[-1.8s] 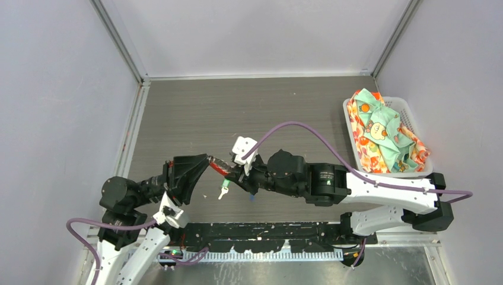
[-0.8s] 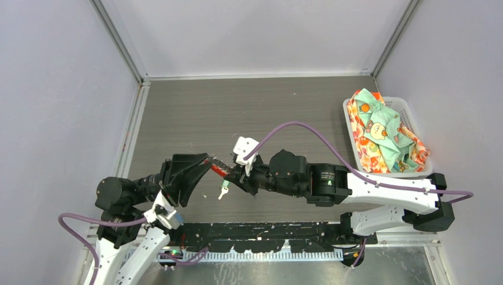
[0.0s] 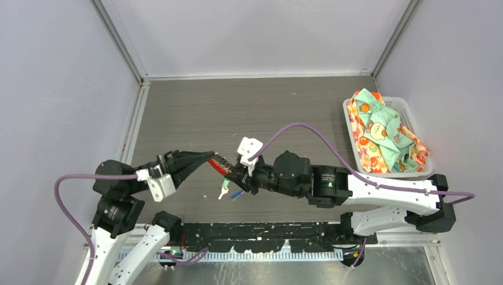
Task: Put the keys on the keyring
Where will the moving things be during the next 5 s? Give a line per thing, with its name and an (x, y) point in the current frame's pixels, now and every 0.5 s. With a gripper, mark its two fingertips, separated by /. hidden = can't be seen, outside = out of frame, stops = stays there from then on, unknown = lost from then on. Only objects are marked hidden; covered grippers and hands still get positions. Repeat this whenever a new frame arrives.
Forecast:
metal keyring holder with red handle: (222, 165) (225, 161) (226, 179) (232, 193) (229, 184) (228, 179) (229, 185) (228, 195) (227, 197) (229, 190) (227, 191)
key with blue tag: (237, 194) hidden (228, 213) (231, 225) (232, 200) (234, 191) (231, 202) (226, 220) (228, 227) (230, 208) (231, 209)
robot's left gripper: (214, 151)/(214, 152) (219, 149)/(219, 149) (223, 169)/(223, 170) (223, 172)/(223, 172) (223, 172)/(223, 172) (222, 172)/(222, 172) (224, 169)/(223, 179) (225, 172)/(224, 178) (223, 177)/(222, 183) (222, 177)/(221, 188) (221, 182)/(220, 190)
robot's right gripper: (225, 175)/(227, 171) (227, 181)/(235, 159) (240, 187)/(243, 164) (233, 180)/(234, 169) (224, 179)/(225, 175) (225, 174)/(225, 171) (227, 177)/(227, 177) (226, 180)/(226, 180) stops

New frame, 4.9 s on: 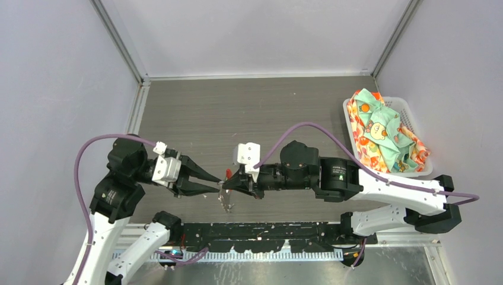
metal keyring holder with red handle: (226, 191) (228, 196) (224, 194) (224, 196) (224, 196) (221, 200) (220, 202) (219, 201) (217, 200) (219, 198) (222, 192)
key with blue tag: (231, 207) (232, 221) (225, 216) (226, 214) (226, 217) (222, 225) (221, 225) (218, 224) (210, 224) (213, 220) (230, 214)
robot's left gripper: (221, 181)/(220, 189) (221, 183)/(220, 189) (221, 183)/(220, 185) (220, 184)/(220, 185) (219, 189)/(218, 190) (216, 193)/(216, 194) (215, 194)/(215, 195) (215, 193)/(215, 194) (215, 191)/(215, 192) (217, 185)/(217, 185) (219, 180)/(219, 181)
robot's right gripper: (224, 184)/(224, 184) (226, 184)/(226, 184) (223, 184)/(223, 184) (222, 186)/(222, 186) (241, 190)/(242, 172) (234, 196)/(233, 177) (227, 199)/(225, 182) (217, 200)/(215, 190) (215, 194)/(214, 189) (217, 190)/(217, 180) (219, 184)/(219, 181)

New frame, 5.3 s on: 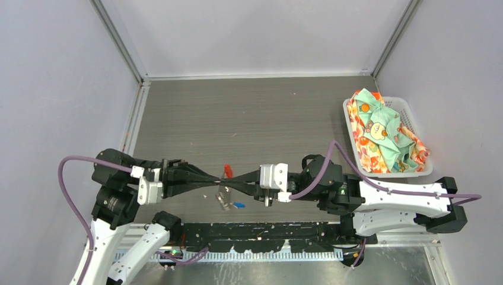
metal keyring holder with red handle: (225, 187) (225, 190) (227, 198) (227, 197) (224, 201) (227, 199) (228, 199) (224, 202) (223, 197) (223, 173) (212, 164)
key with blue tag: (238, 205) (231, 216) (226, 224) (233, 213) (224, 221) (236, 219) (241, 217) (228, 218) (220, 215) (233, 190) (217, 182)
robot's left gripper: (219, 179)/(219, 183) (220, 173)/(218, 188) (221, 178)/(220, 184) (221, 181)/(219, 192) (221, 192)/(220, 194) (220, 192)/(219, 196) (221, 190)/(221, 190) (218, 198)/(218, 198) (219, 194)/(219, 195) (219, 166)/(219, 167) (211, 153)/(212, 154)
robot's right gripper: (220, 179)/(220, 179) (226, 174)/(226, 174) (227, 187)/(227, 187) (223, 188)/(223, 188) (223, 191)/(223, 191) (221, 191)/(221, 191) (218, 193)/(220, 180) (246, 183)/(252, 161) (242, 171)/(253, 151) (252, 187)/(263, 173) (239, 192)/(244, 178)

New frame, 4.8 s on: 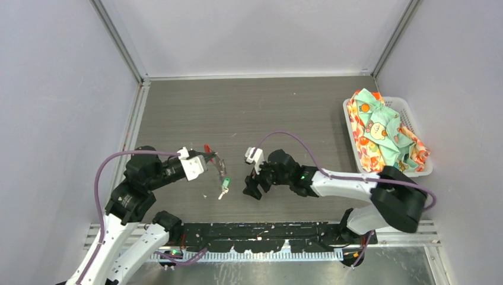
metal keyring holder with red handle: (216, 163) (204, 167) (206, 175) (207, 180) (200, 180) (201, 182) (205, 183) (201, 183) (205, 183) (204, 183) (210, 211)
key with blue tag: (223, 181) (204, 185) (221, 196) (221, 204) (203, 203) (206, 202) (216, 202) (207, 202) (221, 203) (215, 202) (212, 238)
key with green tag: (224, 189) (224, 189) (224, 189) (222, 190) (221, 191) (221, 191) (221, 191) (221, 191) (222, 191) (226, 190) (247, 174)
robot's left gripper: (215, 154)/(215, 154) (202, 156)/(202, 157) (201, 165)/(201, 166) (199, 169)/(199, 169) (197, 172)/(197, 172) (197, 172)/(197, 173) (197, 172)/(197, 173) (197, 172)/(197, 173) (197, 172)/(197, 173) (199, 175)/(199, 176) (206, 201)/(206, 202)
robot's right gripper: (244, 191)/(251, 176) (225, 185)/(227, 173) (220, 187)/(220, 176) (222, 194)/(222, 185) (222, 191)/(221, 185) (221, 192)/(221, 182) (220, 192)/(219, 183) (219, 192)/(218, 185) (219, 190)/(219, 188) (224, 187)/(224, 187) (245, 170)/(245, 170)

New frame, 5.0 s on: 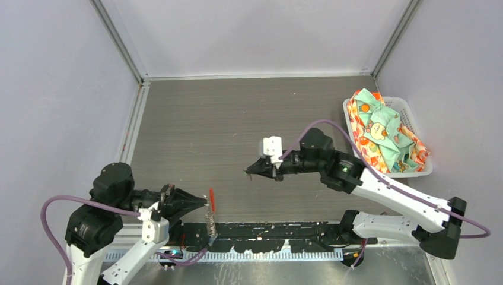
metal keyring holder with red handle: (211, 213) (224, 196) (222, 203) stops
key with blue tag: (211, 241) (232, 207) (223, 223) (220, 228) (218, 232) (217, 235) hidden hidden hidden hidden (226, 223)
key with green tag: (248, 173) (243, 191) (233, 196) (229, 198) (225, 199) (222, 200) (221, 199) (220, 200) (219, 201) (216, 199) (224, 195)
robot's left gripper: (207, 201)/(207, 202) (215, 196)/(215, 197) stops
robot's right gripper: (247, 169)/(247, 169) (244, 188)/(244, 188) (234, 196)/(234, 196) (229, 198)/(229, 198) (226, 196)/(226, 196) (224, 200)/(224, 200) (223, 202)/(223, 202) (222, 201)/(222, 201) (221, 201)/(221, 201) (214, 199)/(214, 199) (226, 195)/(226, 195)

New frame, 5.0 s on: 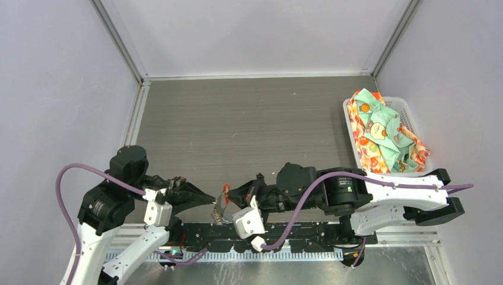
metal keyring holder with red handle: (221, 204) (220, 204) (220, 206) (221, 204) (221, 205) (222, 203) (222, 204) (221, 207) (226, 209) (230, 200) (231, 199)
key with blue tag: (226, 223) hidden (219, 231) hidden hidden hidden (227, 225) (224, 229) (229, 230) (232, 219) (235, 218)
key with green tag: (225, 195) (223, 199) (220, 200) (221, 197) (222, 196) (222, 197) (226, 190) (235, 171) (237, 185) (245, 189) (235, 191)
robot's left gripper: (215, 200)/(215, 200) (215, 200)/(215, 201) (215, 200)/(215, 200) (215, 199)/(215, 200) (215, 199)/(215, 199) (216, 197)/(216, 198) (219, 194)/(219, 195) (216, 199)/(216, 200) (220, 198)/(220, 199) (224, 191)/(224, 191) (226, 188)/(226, 189)
robot's right gripper: (227, 194)/(227, 194) (226, 198)/(226, 198) (223, 202)/(223, 202) (223, 200)/(223, 200) (223, 198)/(223, 198) (223, 200)/(223, 200) (224, 201)/(224, 201) (225, 195)/(225, 195) (246, 176)/(246, 176) (252, 186)/(252, 186) (236, 190)/(236, 190)

